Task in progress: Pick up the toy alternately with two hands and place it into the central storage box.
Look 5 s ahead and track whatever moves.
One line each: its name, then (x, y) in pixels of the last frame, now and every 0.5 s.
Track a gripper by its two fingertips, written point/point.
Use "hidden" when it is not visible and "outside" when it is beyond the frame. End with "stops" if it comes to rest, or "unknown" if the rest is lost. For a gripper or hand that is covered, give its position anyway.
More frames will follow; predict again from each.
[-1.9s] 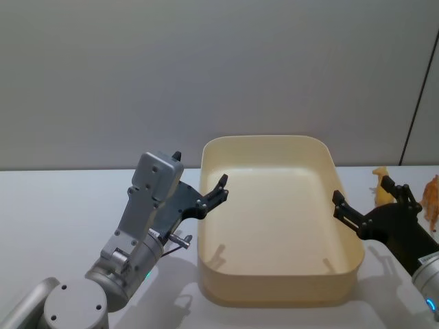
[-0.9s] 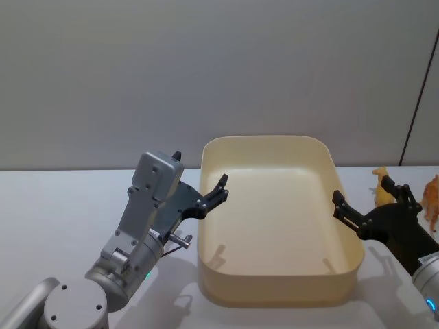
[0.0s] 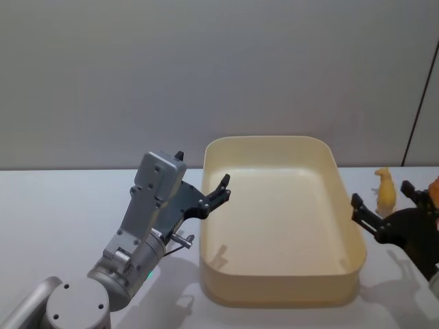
orange striped toy tiger: (433, 202) (433, 202) (433, 202) (433, 202) (425, 198) (419, 195) hidden hidden hidden (356, 168) (314, 203)
robot's right gripper: (353, 193)/(400, 179) (404, 200)/outside (425, 196)/outside (410, 194)/outside (401, 195)/(435, 190) (414, 197)/(428, 195) outside outside (407, 171)/(421, 166) (339, 158)/(350, 152) (273, 154)/(298, 142)

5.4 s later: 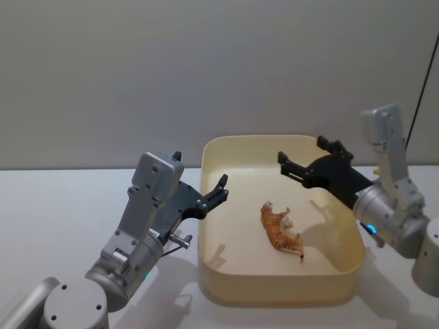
yellow toy cow: (383, 193) (383, 193) (383, 193) (383, 193) (383, 193) (383, 192) (386, 189) (403, 176) (396, 156) (348, 149) (311, 176)
robot's right gripper: (281, 152)/(318, 136) (339, 151)/(380, 138) (386, 176)/(430, 165) (385, 189)/(428, 178) (369, 191)/(410, 181) (364, 193)/(396, 185) (373, 191)/(389, 187) (399, 179)/(414, 176) (398, 159)/(414, 156) (336, 151)/(350, 146) (294, 151)/(318, 141)

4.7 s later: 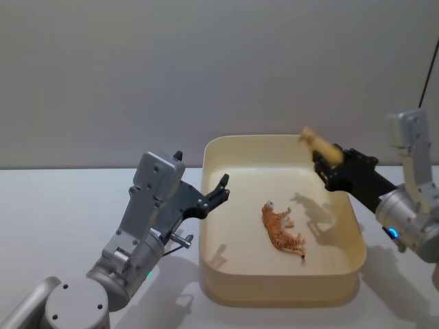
yellow toy cow: (322, 148) (303, 194) (291, 222) stops
black toy animal: hidden hidden hidden hidden hidden hidden hidden hidden (150, 193) (157, 181) (165, 169)
robot's left gripper: (177, 163)/(220, 184) (177, 163)/(220, 184) (173, 160)/(217, 180) (148, 160)/(193, 171) (141, 168)/(184, 178) (134, 180)/(175, 187) (129, 192)/(168, 196) (124, 201)/(161, 203) (129, 205)/(151, 206) (135, 198)/(148, 198) (157, 175)/(170, 177)
robot's right gripper: (316, 150)/(331, 145) (285, 153)/(315, 140) (275, 154)/(311, 138) stops

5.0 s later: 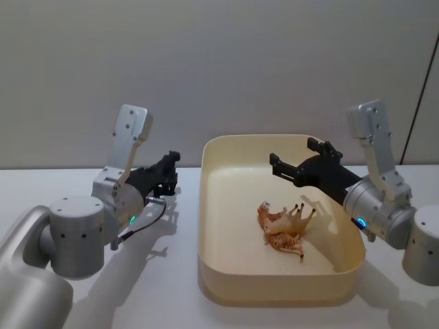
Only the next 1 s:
black toy animal: (165, 169) (195, 180) (226, 192)
robot's left gripper: (157, 175)/(170, 177) (187, 161)/(199, 166) (213, 138)/(227, 148)

